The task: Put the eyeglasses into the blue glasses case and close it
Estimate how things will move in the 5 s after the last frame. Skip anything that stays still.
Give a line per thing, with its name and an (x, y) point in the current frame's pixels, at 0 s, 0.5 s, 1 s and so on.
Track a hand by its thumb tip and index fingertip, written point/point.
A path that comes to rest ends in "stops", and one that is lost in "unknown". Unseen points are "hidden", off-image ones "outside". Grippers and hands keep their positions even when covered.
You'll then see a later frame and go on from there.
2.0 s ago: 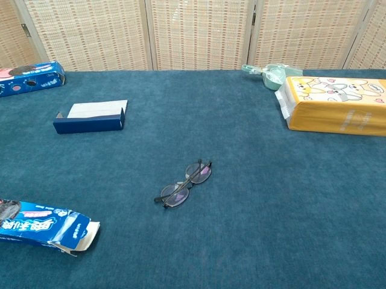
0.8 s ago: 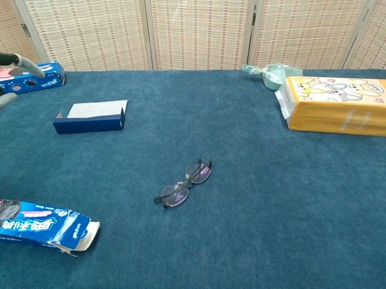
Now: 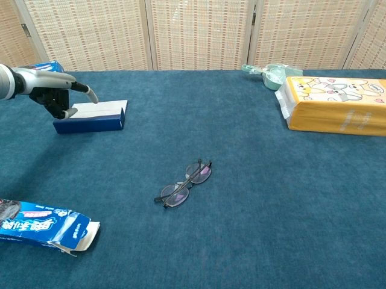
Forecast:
blue glasses case: (92, 117) (92, 117) (101, 128) (101, 141) (101, 141) (104, 141) (135, 137) (141, 137) (141, 137) (114, 148) (93, 147)
silver robot hand: (76, 110)/(96, 102) (82, 120)/(99, 114) (96, 133)/(110, 129) (65, 125)/(88, 124) (14, 149)/(43, 144) (37, 157)/(63, 146) (74, 137)/(97, 127) (100, 130)/(126, 116) (109, 151)/(138, 136) (78, 152)/(90, 156) (55, 138)/(65, 142)

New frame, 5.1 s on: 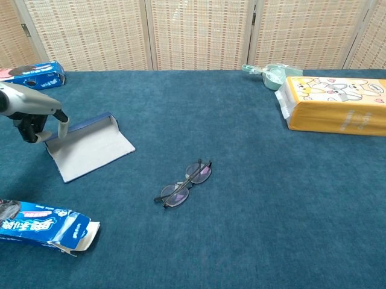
blue glasses case: (89, 147) (89, 147) (89, 147) (87, 144) (85, 139) stops
thin-framed eyeglasses: (185, 184) (185, 184) (185, 184) (185, 184) (185, 184) (185, 184) (185, 184) (185, 184) (184, 184) (180, 182) (136, 167)
silver robot hand: (51, 134)/(62, 138) (64, 138)/(87, 118) (66, 141)/(89, 110) (68, 128)/(88, 98) (74, 108)/(90, 80) (94, 129)/(114, 96) (122, 146)/(152, 126) (153, 171)/(186, 162) (167, 186)/(198, 176) (164, 190)/(189, 182) (121, 166)/(144, 163)

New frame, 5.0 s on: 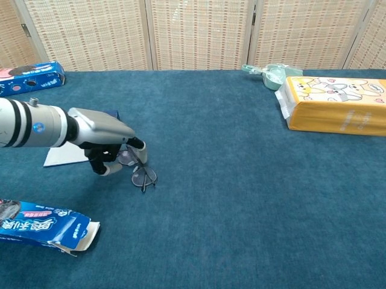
thin-framed eyeglasses: (136, 167) (129, 167) (129, 167) (129, 167) (128, 165) (116, 157) (99, 144) (83, 138) (83, 141) stops
silver robot hand: (121, 166)/(144, 163) (121, 161)/(141, 152) (126, 164)/(137, 156) (129, 165)/(137, 159) (130, 164)/(131, 160) (119, 154)/(118, 150) (103, 139)/(101, 136) (88, 134)/(89, 126) (85, 139)/(100, 112) (78, 148)/(100, 104) (56, 172)/(88, 126)

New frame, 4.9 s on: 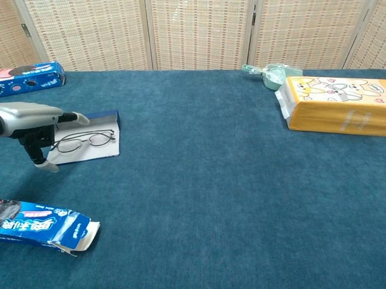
thin-framed eyeglasses: (83, 141) (83, 141) (83, 141) (83, 141) (82, 140) (77, 139) (79, 134) (81, 128) stops
silver robot hand: (57, 170)/(89, 123) (51, 183)/(84, 138) (69, 153)/(95, 106) (89, 143)/(107, 99) (87, 138)/(105, 95) (81, 138)/(100, 97) (84, 132)/(104, 92) (85, 123)/(104, 84) (86, 128)/(104, 89) (72, 113)/(86, 71) (68, 120)/(81, 78)

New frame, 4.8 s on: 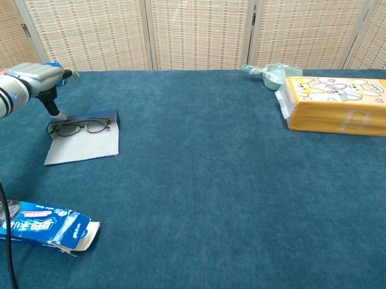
blue glasses case: (84, 137) (84, 136) (84, 136) (84, 136) (84, 136) (84, 136) (84, 136) (84, 135) (84, 129) (84, 124) (83, 122)
silver robot hand: (66, 118)/(78, 76) (72, 123)/(85, 81) (75, 122)/(89, 78) (87, 142)/(111, 94) (89, 155)/(114, 107) (87, 162)/(112, 116) (87, 162)/(109, 116) (87, 161)/(107, 114) (85, 151)/(102, 105) (84, 138)/(93, 111) (85, 129)/(84, 123)

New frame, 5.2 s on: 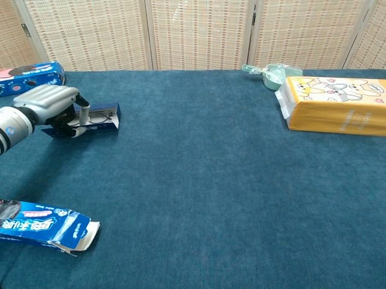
blue glasses case: (83, 120) (78, 127) (63, 135) (63, 128) (63, 120) (65, 119) (66, 122) (66, 122) (66, 123) (70, 125) (75, 125)
thin-framed eyeglasses: (83, 119) (83, 128) (69, 134) hidden hidden hidden hidden hidden hidden hidden hidden
silver robot hand: (86, 129)/(83, 124) (79, 132)/(75, 128) (57, 132)/(55, 126) (65, 122)/(63, 117) (67, 112)/(65, 106) (64, 106)/(66, 97) (65, 111)/(77, 91) (71, 124)/(84, 94) (66, 133)/(75, 105) (72, 132)/(81, 104) (78, 129)/(91, 94)

